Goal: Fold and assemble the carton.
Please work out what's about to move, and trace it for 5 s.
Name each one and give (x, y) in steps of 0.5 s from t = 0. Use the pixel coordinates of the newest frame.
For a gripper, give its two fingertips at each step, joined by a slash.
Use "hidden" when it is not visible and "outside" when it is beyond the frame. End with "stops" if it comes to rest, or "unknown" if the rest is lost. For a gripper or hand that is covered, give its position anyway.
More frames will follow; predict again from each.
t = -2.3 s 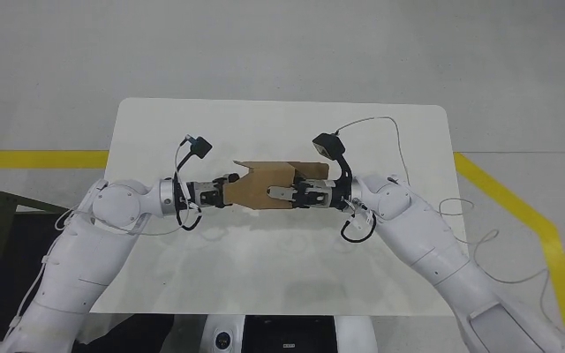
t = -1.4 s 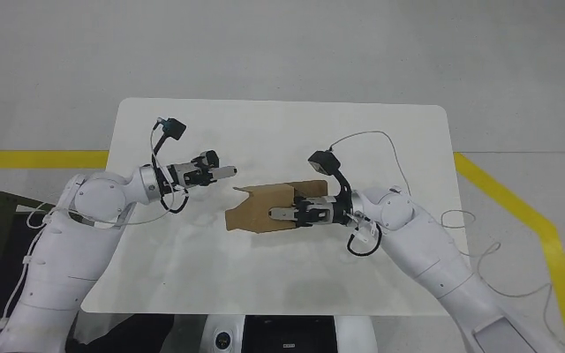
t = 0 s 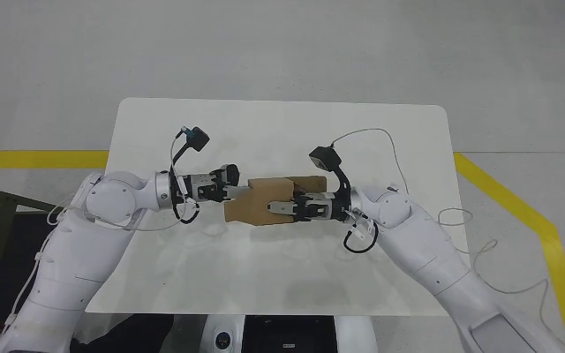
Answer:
brown cardboard carton: (275, 199) (289, 189) (289, 187) (285, 188) (282, 189) (280, 190) (280, 193) (282, 197) stops
robot's left gripper: (239, 175)/(251, 193) (227, 163)/(238, 176) (235, 173)/(248, 193) (230, 176)/(244, 189) (235, 180)/(248, 193) (237, 181)/(249, 194) (241, 181)/(252, 193) (242, 182)/(253, 195) (225, 160)/(238, 178) (222, 159)/(239, 189) (219, 157)/(237, 187)
robot's right gripper: (268, 206)/(268, 206) (283, 193)/(283, 193) (280, 193)/(280, 193) (275, 196)/(275, 195) (268, 196)/(268, 196) (264, 198)/(263, 197) (260, 199)/(260, 199) (262, 200)/(262, 200) (267, 206)/(267, 206) (264, 203)/(264, 203) (265, 199)/(269, 196)

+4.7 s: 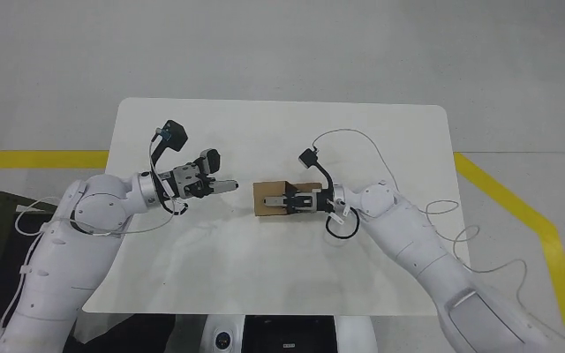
robot's left gripper: (219, 157)/(237, 187) (219, 157)/(237, 187) (231, 165)/(243, 217) (248, 177)/(255, 234) (255, 178)/(262, 231) (260, 173)/(268, 224) (263, 174)/(270, 225) (266, 174)/(273, 225) (269, 177)/(274, 229) stops
robot's right gripper: (264, 201)/(265, 200) (271, 201)/(275, 196) (288, 205)/(291, 200) (298, 210)/(302, 205) (304, 208)/(304, 208) (306, 228)/(306, 228) (298, 231)/(299, 231) (292, 216)/(292, 216) (281, 213)/(281, 213) (297, 213)/(297, 213) (295, 211)/(295, 211)

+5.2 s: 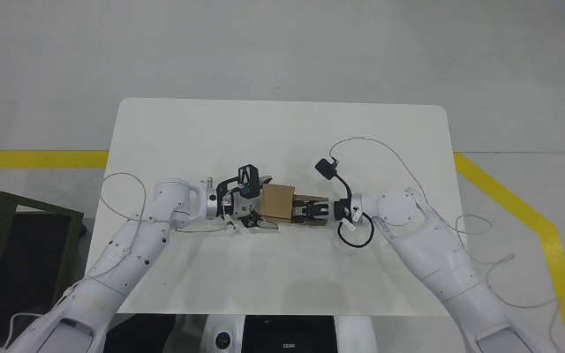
brown cardboard carton: (288, 205) (286, 210) (287, 210) (288, 209) (288, 209) (286, 208) (280, 206) (278, 206) stops
robot's right gripper: (288, 212)/(288, 212) (282, 210)/(282, 210) (297, 210)/(297, 210) (322, 220)/(333, 222) (313, 225)/(329, 228) (300, 215)/(314, 221) (288, 205)/(299, 209) (288, 204)/(295, 208) (287, 208)/(291, 212) (289, 211)/(294, 214) (290, 215)/(295, 218)

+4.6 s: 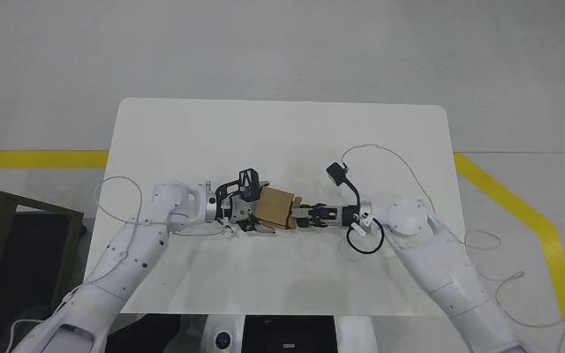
robot's left gripper: (267, 184)/(274, 234) (268, 184)/(274, 234) (268, 183)/(274, 233) (269, 184)/(275, 235) (268, 183)/(275, 233) (269, 183)/(276, 233) (264, 181)/(272, 230) (242, 158)/(259, 205) (198, 127)/(226, 167) (173, 99)/(207, 135) (161, 82)/(199, 119)
robot's right gripper: (290, 212)/(295, 215) (289, 215)/(294, 217) (285, 210)/(290, 212) (284, 206)/(291, 208) (294, 207)/(299, 209) (288, 219)/(288, 219) (291, 212)/(291, 213) (304, 198)/(309, 195) (338, 173)/(352, 148) (361, 145)/(390, 112) (363, 135)/(394, 98)

